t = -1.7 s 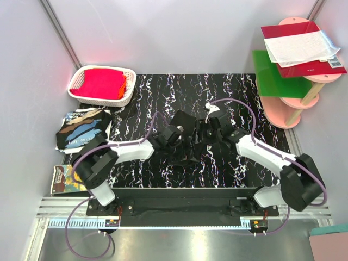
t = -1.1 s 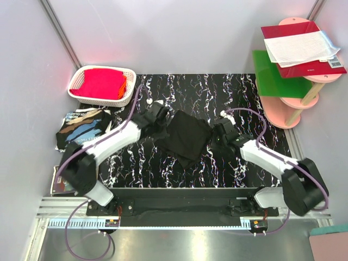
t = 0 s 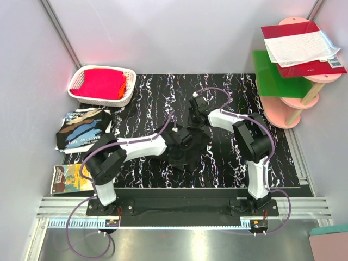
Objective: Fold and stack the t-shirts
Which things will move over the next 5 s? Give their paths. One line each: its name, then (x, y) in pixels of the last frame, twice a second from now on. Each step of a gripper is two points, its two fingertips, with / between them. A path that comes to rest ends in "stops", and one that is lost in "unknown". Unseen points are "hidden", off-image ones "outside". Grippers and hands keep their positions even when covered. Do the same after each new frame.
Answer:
black t-shirt: (181, 144) (179, 144) (177, 145) (177, 144) (176, 143) (176, 142) (176, 142) (176, 142) (179, 142) (163, 142) (139, 142)
left gripper: (172, 167)/(184, 166) (153, 150)/(163, 148) (144, 142)/(155, 139) (146, 144)/(159, 141) (149, 148)/(161, 145) (145, 149)/(154, 142) (148, 143)/(155, 134) (153, 144)/(160, 135) (165, 141)/(169, 136) (152, 136)/(155, 134) (127, 131)/(130, 130)
right gripper: (190, 128)/(200, 129) (200, 131)/(208, 133) (207, 141)/(217, 142) (203, 142)/(215, 144) (198, 135)/(209, 137) (199, 137)/(210, 139) (200, 138)/(210, 140) (200, 138)/(210, 140) (199, 138)/(210, 139) (196, 138)/(205, 140) (191, 138)/(199, 141)

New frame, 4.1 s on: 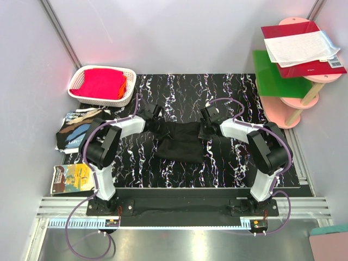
black t-shirt: (180, 142) (156, 142) (133, 142) (106, 131) (89, 126) (79, 125) (80, 127) (81, 127) (84, 128) stops
left gripper: (169, 139)/(172, 136) (145, 134)/(148, 132) (120, 130)/(123, 128) (97, 114)/(100, 114) (74, 107)/(78, 106) (56, 105)/(60, 104) (77, 111)/(87, 109) (88, 116)/(99, 113) (98, 120)/(109, 115) (93, 129)/(104, 125) (88, 148)/(98, 142)
right gripper: (199, 138)/(210, 139) (194, 138)/(203, 140) (189, 138)/(197, 141) (188, 142)/(196, 144) (187, 143)/(195, 145) (185, 143)/(194, 145) stops

